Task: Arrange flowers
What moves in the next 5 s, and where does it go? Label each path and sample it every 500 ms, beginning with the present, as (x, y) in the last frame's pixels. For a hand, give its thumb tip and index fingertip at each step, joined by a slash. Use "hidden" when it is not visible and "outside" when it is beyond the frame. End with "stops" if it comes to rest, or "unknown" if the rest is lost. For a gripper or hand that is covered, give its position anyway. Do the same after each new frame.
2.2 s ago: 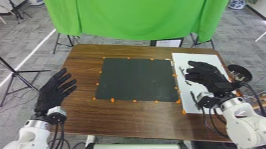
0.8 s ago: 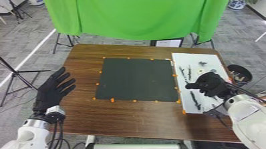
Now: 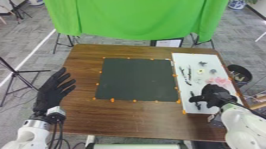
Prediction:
left hand: (55, 80)/(65, 68) (56, 80)/(65, 68) (56, 81)/(65, 68) (57, 81)/(66, 68) (54, 81)/(64, 69) (49, 81)/(59, 68) (43, 80)/(54, 68) (44, 79)/(55, 67) (49, 78)/(60, 65) (52, 76)/(64, 64) (56, 74)/(68, 62)
right hand: (189, 100)/(202, 94) (190, 102)/(199, 95) (190, 104)/(196, 97) (190, 104)/(193, 98) (182, 99)/(185, 95) (166, 88)/(169, 84) (149, 78)/(152, 74) (132, 78)/(135, 74) (114, 85)/(116, 82) (112, 87)/(115, 84) (111, 90)/(114, 86)

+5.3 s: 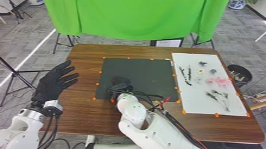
branching green sprig: (219, 100) (219, 100) (219, 100) hidden (219, 100) (219, 100) (219, 101) (195, 88) (171, 75) (142, 82) (131, 90)
left hand: (58, 73)/(70, 61) (55, 75)/(67, 62) (50, 79)/(61, 66) (49, 82)/(59, 70) (48, 83)/(59, 71) (48, 82)/(59, 71) (48, 83)/(59, 71) (48, 83)/(59, 71) (48, 83)/(59, 72) (50, 84)/(61, 72) (52, 84)/(63, 72)
right hand: (110, 91)/(113, 87) (108, 89)/(113, 83) (125, 77)/(133, 70) (169, 70)/(182, 65) (211, 86)/(227, 81) (218, 102)/(229, 99) (221, 105)/(226, 102) (198, 91)/(202, 88) (175, 77)/(179, 74) (143, 83)/(147, 80) (133, 92)/(136, 88)

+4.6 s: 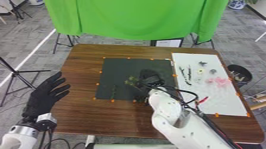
branching green sprig: (136, 85) (131, 90) stops
dark forked sprig: (186, 76) (186, 76) (186, 76) (186, 76) (186, 76) (186, 76) (186, 76) (186, 76) (183, 74) (177, 70) (170, 70)
right hand: (137, 86)/(140, 82) (132, 92)/(136, 88) (131, 89)/(135, 85) (132, 81)/(140, 76) (151, 70)/(162, 66) (177, 72)/(185, 70) (179, 74)/(185, 72) (180, 76)/(184, 73) (179, 76)/(181, 73) (172, 72)/(175, 69) (166, 73)/(169, 70)

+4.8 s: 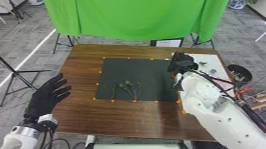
dark forked sprig: (172, 67) (166, 75) (160, 83) (155, 89) stops
white flower: hidden hidden hidden (190, 78) (190, 78) (190, 78) hidden (190, 78) (190, 79) (191, 79) (162, 72)
right hand: (168, 70)/(171, 67) (162, 78)/(165, 75) (156, 87)/(159, 83) (152, 93)/(155, 89) (151, 90)/(158, 86) (150, 87)/(160, 84) (166, 78)/(176, 78) (180, 78)/(185, 76) (186, 81)/(187, 76) (189, 81)/(189, 77) (161, 73)/(161, 69)

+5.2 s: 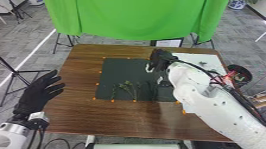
white flower: (150, 68) (113, 83) hidden hidden (105, 89) stops
left hand: (45, 82)/(57, 70) (44, 80)/(57, 68) (46, 78)/(58, 67) (48, 76)/(60, 65) (49, 76)/(61, 65) (49, 77)/(61, 66) (47, 80)/(59, 68) (45, 83)/(57, 72) stops
right hand: (149, 70)/(150, 65) (111, 85)/(109, 80) (103, 89)/(100, 84) (103, 90)/(100, 85) (103, 89)/(101, 83) (103, 88)/(103, 80) (132, 77)/(135, 69) (168, 62)/(173, 56) (207, 75)/(214, 71) (207, 85)/(209, 81) (209, 83)/(209, 79)

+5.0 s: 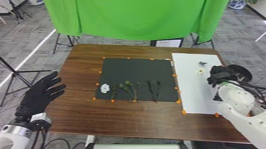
small pink flower: (211, 82) (187, 73) (128, 60) hidden hidden hidden hidden (116, 78) stops
left hand: (46, 83)/(57, 72) (46, 83)/(57, 72) (48, 82)/(59, 70) (50, 82)/(61, 70) (52, 81)/(62, 70) (52, 81)/(63, 70) (51, 82)/(62, 70) (51, 82)/(62, 70) (50, 83)/(61, 72) (49, 85)/(60, 73) (49, 86)/(59, 74)
right hand: (209, 83)/(209, 79) (185, 74)/(185, 71) (130, 62)/(128, 58) (123, 69)/(120, 65) (116, 76)/(113, 72) (114, 76)/(114, 72) (113, 74)/(117, 69) (112, 73)/(120, 67) (152, 78)/(158, 72) (192, 83)/(197, 77) (217, 86)/(220, 80)

